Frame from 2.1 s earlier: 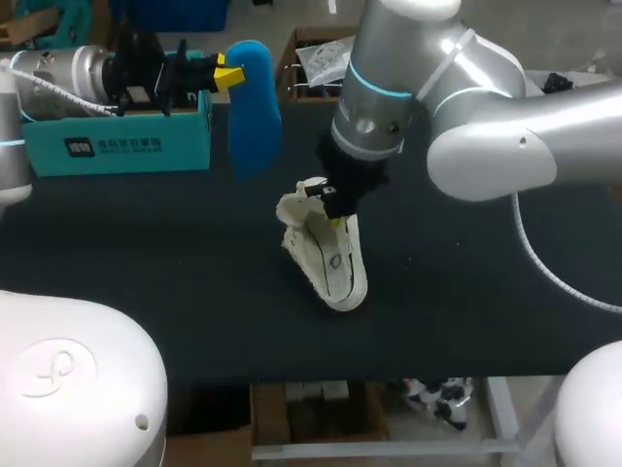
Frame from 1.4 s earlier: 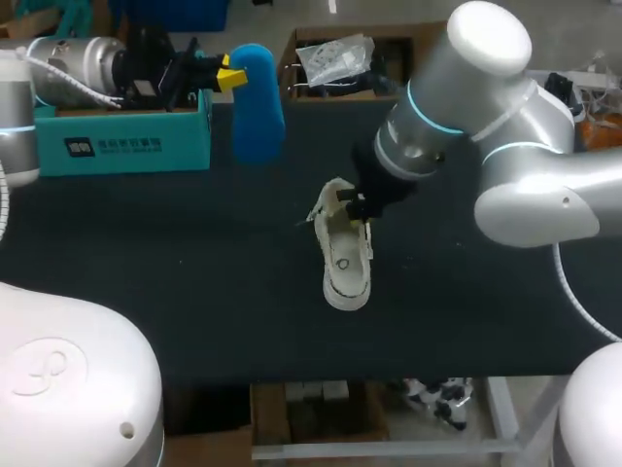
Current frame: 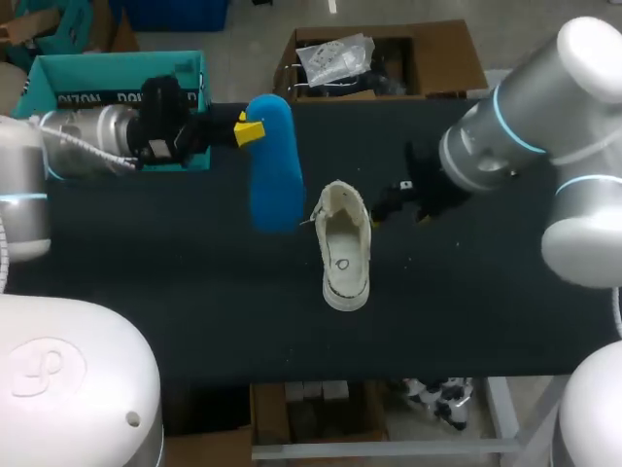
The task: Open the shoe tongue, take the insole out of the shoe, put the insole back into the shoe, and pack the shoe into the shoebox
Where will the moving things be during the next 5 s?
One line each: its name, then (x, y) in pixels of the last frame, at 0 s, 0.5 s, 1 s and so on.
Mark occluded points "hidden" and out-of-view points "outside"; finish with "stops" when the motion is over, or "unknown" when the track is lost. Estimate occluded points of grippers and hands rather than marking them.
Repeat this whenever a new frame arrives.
blue insole: (275, 165) (290, 187) (298, 200) (298, 200) (298, 200) (298, 200) (298, 200) (320, 198) (346, 195) (355, 201) (359, 210)
robot's left gripper: (254, 124) (272, 147) (278, 151) (277, 151) (277, 151) (277, 151) (277, 151) (293, 162) (324, 162) (333, 169) (331, 169)
robot's right gripper: (401, 216) (424, 227) (425, 229) (420, 229) (414, 208) (414, 210) (399, 218) (393, 237) (383, 239) stops

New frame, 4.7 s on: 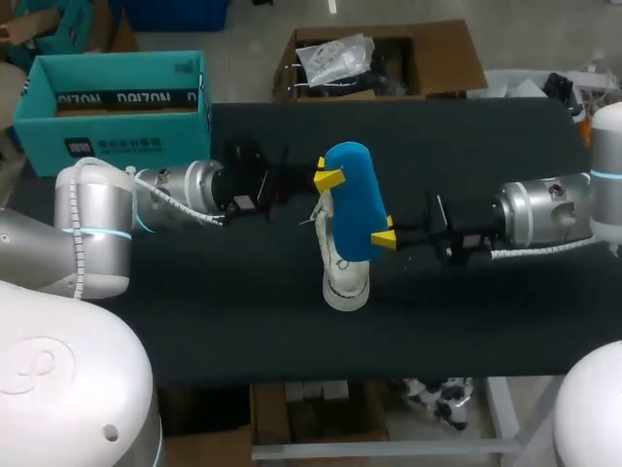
blue insole: (357, 202) (361, 215) (363, 219) (361, 245) (364, 259) (368, 267) (367, 265) (361, 257) (355, 248) (348, 241) (337, 240)
robot's left gripper: (334, 170) (319, 168) (303, 160) (304, 163) (299, 167) (295, 165) (295, 166) (297, 165) (280, 180) (276, 193) (287, 214)
robot's right gripper: (379, 237) (382, 245) (386, 250) (381, 264) (380, 272) (386, 280) (386, 280) (385, 276) (378, 260) (374, 260) (360, 258)

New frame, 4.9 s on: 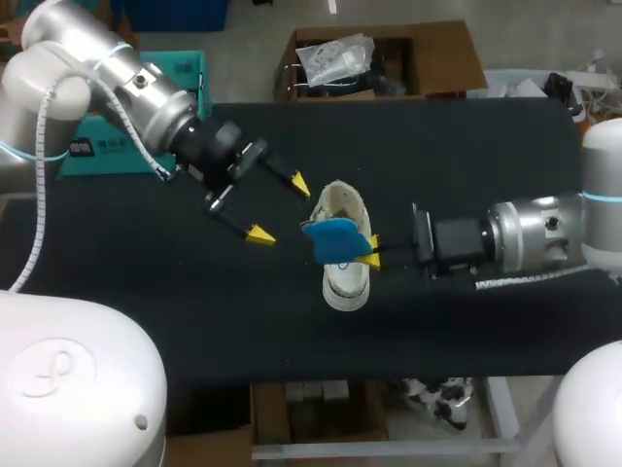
blue insole: (338, 241) (333, 237) (328, 233) (328, 231) (327, 236) (332, 237) (338, 241) (342, 248) (341, 245) (340, 242) (346, 245)
robot's left gripper: (285, 211) (288, 217) (295, 233) (304, 234) (314, 235) (318, 237) (327, 234) (331, 236) (328, 231) (334, 228) (333, 229)
robot's right gripper: (363, 258) (355, 258) (352, 251) (352, 248) (351, 254) (351, 254) (350, 256) (353, 260) (350, 253) (352, 251) (359, 251)

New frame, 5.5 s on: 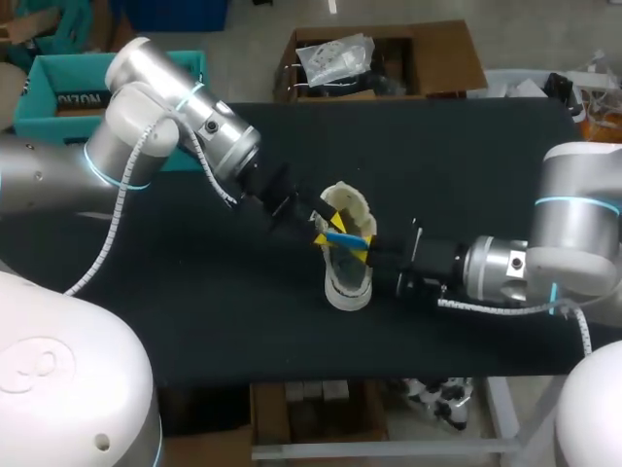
robot's right gripper: (358, 252) (351, 258) (354, 254) (352, 249) (352, 250) (347, 252) (344, 255) (348, 250) (353, 247) (349, 252) (357, 257)

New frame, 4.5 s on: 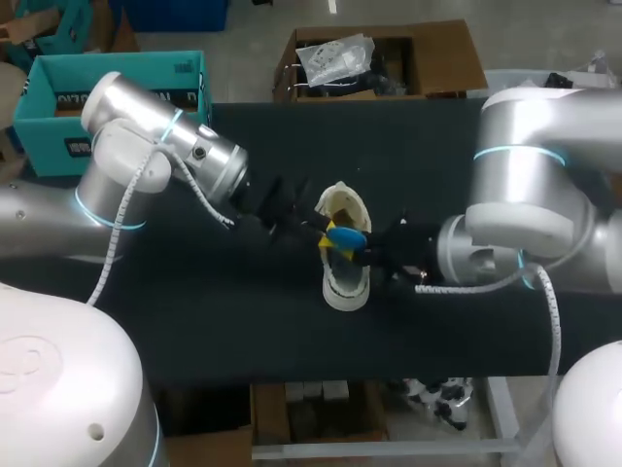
robot's left gripper: (334, 237) (330, 241) (330, 241) (336, 236) (333, 238) (334, 243) (329, 238) (306, 222) (300, 232) (292, 234) (289, 231)
robot's right gripper: (349, 252) (357, 257) (360, 255) (361, 251) (356, 252) (351, 253) (351, 250) (352, 260) (357, 266) (354, 276) (346, 267)

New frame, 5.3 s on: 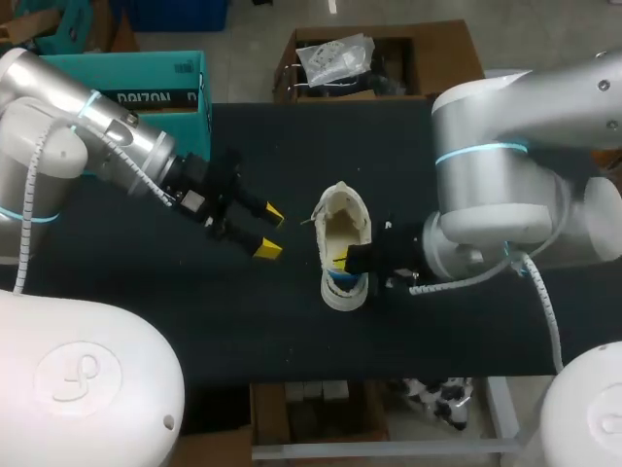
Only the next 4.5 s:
white shoe: (343, 246) (343, 246) (343, 246) (343, 246) (343, 246) (343, 246) (343, 246) (343, 246) (339, 247) (320, 233)
blue insole: (343, 248) (343, 249) (343, 250) (343, 250) (343, 250) (343, 250) (343, 250) (343, 250) (338, 250) (319, 238)
robot's left gripper: (273, 231) (256, 228) (258, 232) (263, 228) (280, 237) (286, 238) (308, 228) (323, 226) (322, 224) (306, 214)
robot's right gripper: (341, 265) (341, 278) (346, 264) (369, 243) (397, 238) (406, 231) (446, 220) (455, 222) (456, 224) (472, 213)

